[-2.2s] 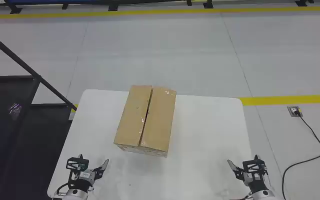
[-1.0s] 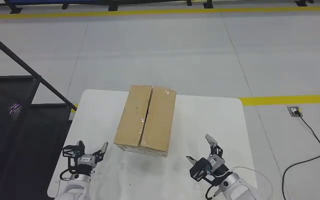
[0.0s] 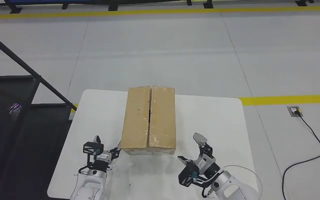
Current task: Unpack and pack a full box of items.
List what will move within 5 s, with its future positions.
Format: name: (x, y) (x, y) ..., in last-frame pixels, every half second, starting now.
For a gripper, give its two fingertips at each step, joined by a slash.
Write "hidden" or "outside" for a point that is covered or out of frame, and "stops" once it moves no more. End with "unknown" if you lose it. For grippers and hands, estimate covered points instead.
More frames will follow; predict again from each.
brown cardboard box: (149, 121) (150, 121) (155, 122) (157, 122) (160, 122) (161, 122) stops
robot's left gripper: (95, 137)/(125, 141) (95, 137)/(124, 141) (108, 138)/(136, 148) (111, 139)/(139, 150) (125, 140)/(151, 157) (125, 141)/(151, 157) (136, 140)/(160, 158) (148, 139)/(172, 161) (103, 136)/(131, 147) (105, 136)/(134, 148) (107, 119)/(137, 125)
robot's right gripper: (178, 158)/(197, 132) (163, 157)/(179, 130) (165, 161)/(183, 134) (165, 164)/(182, 136) (167, 161)/(184, 132) (172, 158)/(193, 131) (179, 161)/(202, 134) (184, 163)/(210, 136) (175, 162)/(197, 131) (173, 161)/(195, 130) (166, 152)/(191, 123)

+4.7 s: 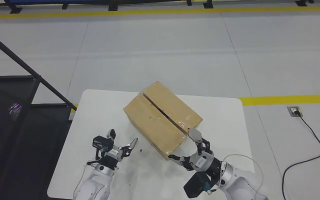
robot's left gripper: (111, 130)/(138, 140) (104, 118)/(133, 124) (105, 118)/(134, 123) (84, 107)/(115, 108) (83, 106)/(114, 107) (85, 104)/(114, 105) (90, 101)/(119, 104) (105, 97)/(131, 106) (106, 100)/(130, 112) (101, 97)/(127, 105) (107, 99)/(131, 109)
robot's right gripper: (169, 158)/(191, 128) (167, 151)/(193, 122) (166, 152)/(193, 123) (171, 155)/(201, 127) (173, 153)/(203, 125) (178, 153)/(212, 124) (179, 153)/(213, 125) (190, 170)/(222, 134) (195, 164)/(228, 131) (218, 138)/(247, 124) (219, 129)/(225, 123)

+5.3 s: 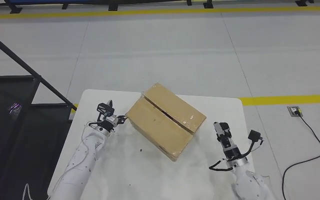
robot's left gripper: (110, 100)/(133, 112) (113, 104)/(134, 118) (114, 108)/(134, 125) (109, 105)/(132, 119) (114, 108)/(134, 125) (121, 114)/(138, 135) (110, 109)/(132, 124) (110, 105)/(135, 116) (110, 104)/(134, 116) (114, 102)/(137, 115) (118, 99)/(141, 112)
robot's right gripper: (215, 123)/(221, 124) (207, 114)/(209, 119) (204, 108)/(206, 112) (221, 110)/(221, 111) (226, 115)/(225, 114) (226, 116)/(225, 115) (227, 119)/(226, 117) (231, 121)/(232, 118) (235, 119)/(233, 116) (242, 120)/(239, 117) (244, 120)/(240, 117)

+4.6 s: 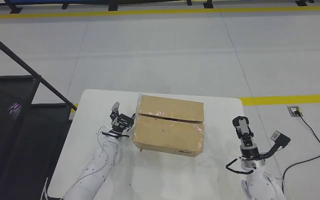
brown cardboard box: (169, 125) (169, 125) (169, 125) (169, 125) (169, 125) (169, 125) (169, 125) (169, 125) (168, 129) (168, 133) (168, 135)
robot's left gripper: (115, 101)/(137, 113) (117, 99)/(140, 110) (103, 103)/(130, 110) (97, 115)/(122, 119) (94, 121)/(119, 126) (73, 117)/(107, 125) (79, 111)/(111, 120) (86, 113)/(111, 124) (92, 115)/(115, 128) (112, 125)/(128, 151) (121, 131)/(135, 158)
robot's right gripper: (242, 120)/(239, 117) (244, 120)/(241, 118) (243, 120)/(240, 117) (236, 117)/(233, 114) (232, 116)/(230, 113) (211, 125)/(218, 119) (209, 127)/(210, 123) (212, 126)/(207, 125) (220, 139)/(202, 131) (195, 176)/(190, 165) (214, 134)/(195, 134)

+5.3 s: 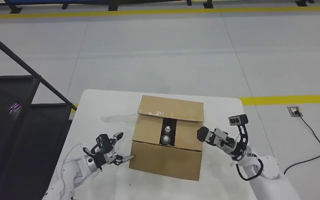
brown cardboard box: (168, 135) (168, 135) (169, 126) (169, 127) (169, 127) (169, 127) (169, 127) (169, 127) (167, 127) (165, 127) (164, 126)
robot's left gripper: (121, 131)/(135, 157) (122, 132)/(136, 159) (123, 133)/(137, 159) (122, 133)/(138, 158) (122, 133)/(138, 158) (104, 128)/(124, 148) (100, 129)/(121, 147) (106, 127)/(127, 151) (111, 121)/(136, 142) (102, 115)/(129, 128) (87, 120)/(116, 129)
robot's right gripper: (216, 130)/(197, 131) (209, 110)/(196, 124) (207, 83)/(200, 97) (196, 73)/(197, 89) (197, 71)/(197, 88) (166, 96)/(170, 108) (158, 102)/(164, 115) (154, 91)/(156, 106) (136, 91)/(139, 106) (131, 99)/(135, 113) (141, 95)/(141, 106)

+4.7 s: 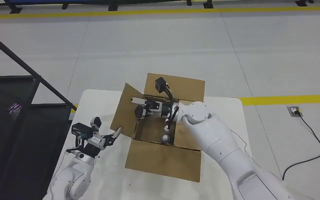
robot's left gripper: (96, 117)/(123, 128) (89, 123)/(117, 131) (89, 124)/(116, 132) (75, 116)/(105, 122) (98, 108)/(127, 128) (118, 109)/(145, 131) (145, 113)/(169, 132) (167, 126)/(184, 135) (173, 132)/(188, 136) (179, 127)/(190, 130) (193, 121)/(207, 125)
robot's right gripper: (133, 99)/(136, 112) (144, 95)/(142, 107) (147, 99)/(145, 109) (152, 97)/(149, 108) (193, 125)/(180, 117) (211, 135)/(195, 124) (215, 146)/(202, 130) (238, 153)/(222, 138) (240, 154)/(224, 139) (241, 156)/(225, 141) (281, 159)/(258, 136)

